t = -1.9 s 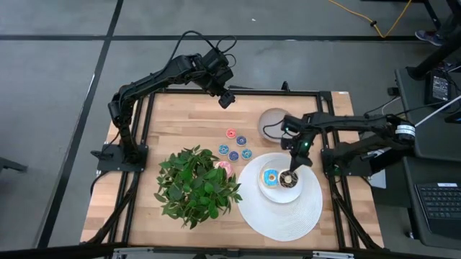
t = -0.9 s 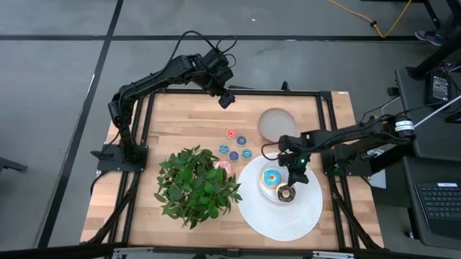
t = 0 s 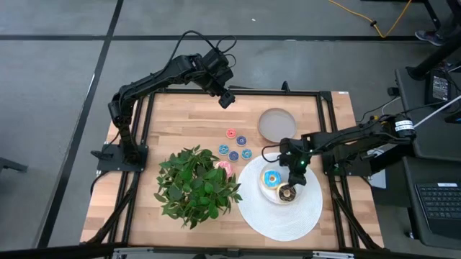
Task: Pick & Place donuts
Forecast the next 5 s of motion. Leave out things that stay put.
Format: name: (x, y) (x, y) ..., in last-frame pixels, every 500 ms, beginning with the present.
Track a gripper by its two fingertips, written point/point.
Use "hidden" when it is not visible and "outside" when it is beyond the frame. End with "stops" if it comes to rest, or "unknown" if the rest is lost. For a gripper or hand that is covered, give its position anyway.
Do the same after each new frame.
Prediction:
robot's left gripper: (229, 94)/(234, 100) (228, 94)/(234, 100) (226, 91)/(232, 96) (219, 86)/(224, 92) (205, 88)/(209, 95) (203, 85)/(205, 95) (195, 72)/(198, 82) (187, 94)/(191, 102) (193, 113)/(197, 118) (195, 131)/(200, 132) (206, 143)/(211, 144)
robot's right gripper: (289, 187)/(289, 183) (287, 187)/(288, 179) (282, 181)/(284, 173) (272, 164)/(275, 156) (259, 139)/(264, 130) (256, 129)/(262, 119) (254, 127)/(260, 119) (251, 123)/(256, 115) stops

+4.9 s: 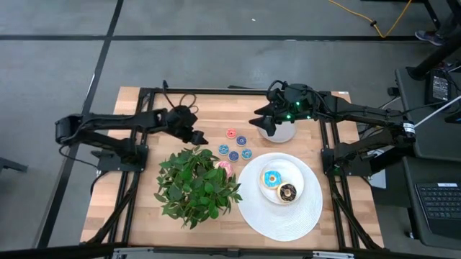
large pink frosted donut: (223, 170) (223, 170) (223, 170) (224, 170) (224, 170) (224, 167) (225, 163) (221, 153) (217, 142) (217, 126) (220, 108)
robot's left gripper: (203, 141)/(208, 142) (210, 151)/(215, 153) (213, 159)/(219, 162) (217, 166)/(222, 169) (217, 167)/(221, 169) (219, 168)/(219, 169) (220, 162)/(221, 162) (218, 150)/(218, 150) (212, 142)/(212, 142) (213, 124)/(213, 125) (215, 108)/(215, 108)
robot's right gripper: (249, 122)/(254, 113) (250, 122)/(255, 113) (250, 123)/(255, 113) (250, 123)/(255, 113) (250, 123)/(255, 113) (250, 123)/(255, 114) (251, 123)/(256, 115) (253, 119)/(259, 112) (255, 118)/(263, 113) (251, 111)/(260, 109) (243, 97)/(252, 94)

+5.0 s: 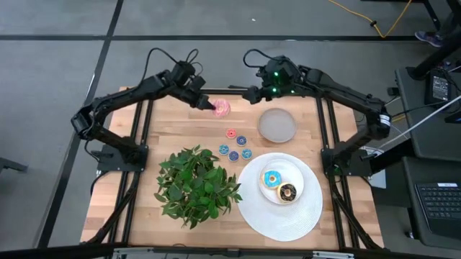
large pink frosted donut: (220, 108) (220, 104) (221, 101) (231, 96) (234, 96) (236, 95) (239, 97) (250, 113) (268, 129) (285, 144) (292, 157)
robot's left gripper: (215, 108)/(215, 108) (214, 103)/(214, 103) (215, 100)/(215, 100) (225, 95)/(225, 95) (230, 95)/(230, 95) (231, 93)/(231, 93) (230, 92)/(231, 92) (221, 89)/(224, 91) (215, 95)/(217, 98) stops
robot's right gripper: (243, 97)/(252, 94) (239, 97)/(248, 94) (239, 96)/(248, 93) (238, 91)/(248, 89) (238, 91)/(248, 89) (241, 93)/(247, 92) (244, 94)/(246, 94) (247, 106)/(247, 106) (276, 127)/(277, 126) (282, 136)/(282, 136) (293, 155)/(293, 155)

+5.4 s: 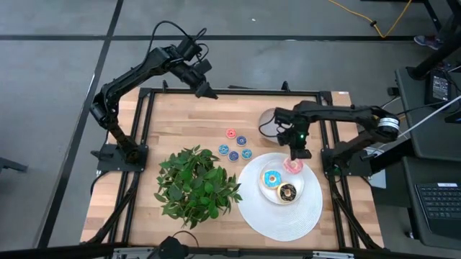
large pink frosted donut: (293, 165) (289, 171) stops
robot's left gripper: (215, 94)/(217, 97) (217, 92)/(219, 95) (217, 92)/(219, 95) (218, 91)/(220, 94) (218, 91)/(220, 94) (209, 102)/(211, 107) (198, 81)/(199, 91) (177, 88)/(181, 98) (159, 96)/(166, 103) (159, 101)/(166, 108) (165, 102)/(172, 109)
robot's right gripper: (292, 160)/(292, 160) (290, 167)/(290, 167) (289, 169)/(289, 169) (290, 170)/(288, 164) (290, 172)/(288, 161) (285, 162)/(283, 152) (265, 145)/(263, 133) (242, 119)/(242, 104) (237, 112)/(238, 98) stops

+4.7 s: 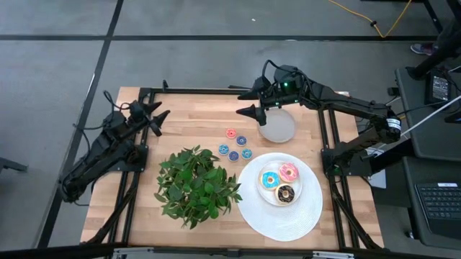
robot's right gripper: (236, 111)/(238, 99) (236, 111)/(238, 99) (237, 112)/(239, 101) (242, 117)/(246, 106) (250, 118)/(256, 107) (241, 124)/(248, 114) (229, 125)/(237, 117) (231, 130)/(238, 121) (231, 136)/(238, 127) (233, 134)/(237, 129) (234, 132)/(236, 130)

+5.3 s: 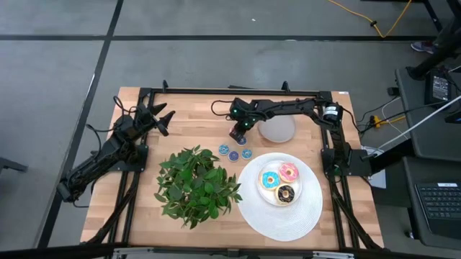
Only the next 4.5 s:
small red-pink donut: (234, 132) (245, 131) (258, 132) (262, 130) (267, 123) (272, 117) (279, 118) (285, 121) stops
robot's right gripper: (237, 131)/(238, 130) (241, 127)/(241, 126) (258, 128)/(259, 127) (263, 127)/(263, 125) (269, 119)/(269, 118) (277, 118)/(278, 117) (283, 118)/(285, 118) (288, 122)/(289, 122) (289, 122)/(291, 122) (288, 123)/(294, 122)

